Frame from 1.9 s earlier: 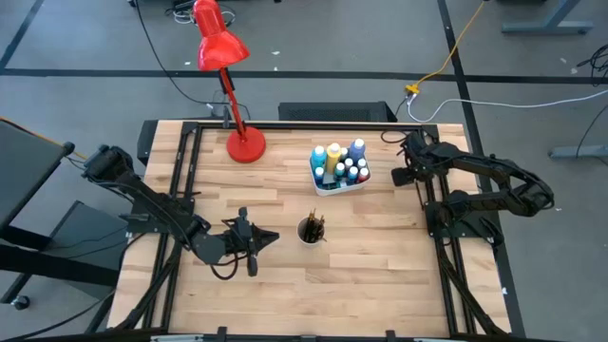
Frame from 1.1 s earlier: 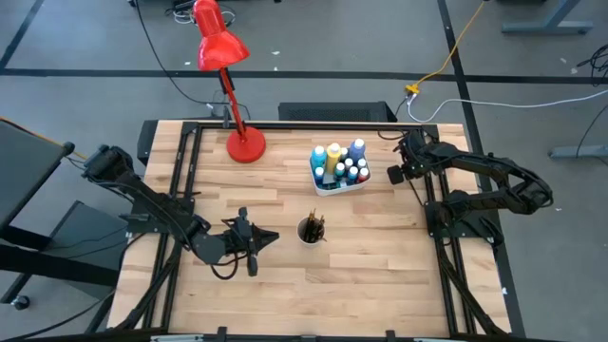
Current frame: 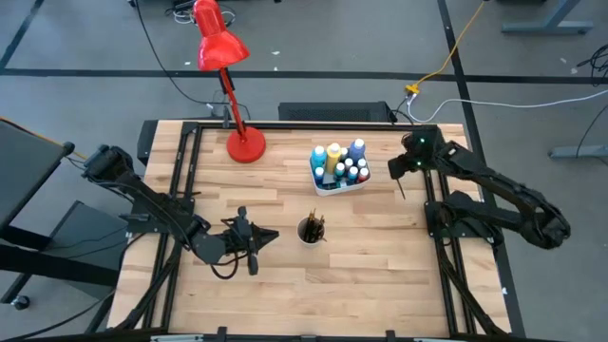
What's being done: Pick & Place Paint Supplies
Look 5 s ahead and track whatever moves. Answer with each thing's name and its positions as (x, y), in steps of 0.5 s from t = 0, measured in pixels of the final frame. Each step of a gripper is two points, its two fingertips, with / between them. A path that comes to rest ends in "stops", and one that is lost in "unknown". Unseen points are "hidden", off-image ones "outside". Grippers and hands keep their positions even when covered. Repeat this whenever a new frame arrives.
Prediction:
thin dark paintbrush: (399, 184) (384, 190) (362, 207) (332, 221) (312, 225) stops
robot's left gripper: (278, 233)/(279, 235) (278, 233)/(279, 235) (278, 230)/(278, 232) (278, 229)/(278, 232) (278, 229)/(278, 232) (278, 230)/(278, 232) (278, 230)/(278, 232) (267, 216)/(267, 218) (237, 227)/(236, 230) (233, 202)/(233, 204) (233, 201)/(232, 203)
robot's right gripper: (391, 163)/(391, 163) (378, 168)/(378, 168) (369, 187)/(369, 187) (337, 208)/(337, 208) (316, 212)/(316, 212) (314, 216)/(314, 214) (317, 219)/(316, 212) (336, 210)/(335, 205) (372, 202)/(372, 201) (392, 204)/(392, 203) (394, 218)/(394, 217)

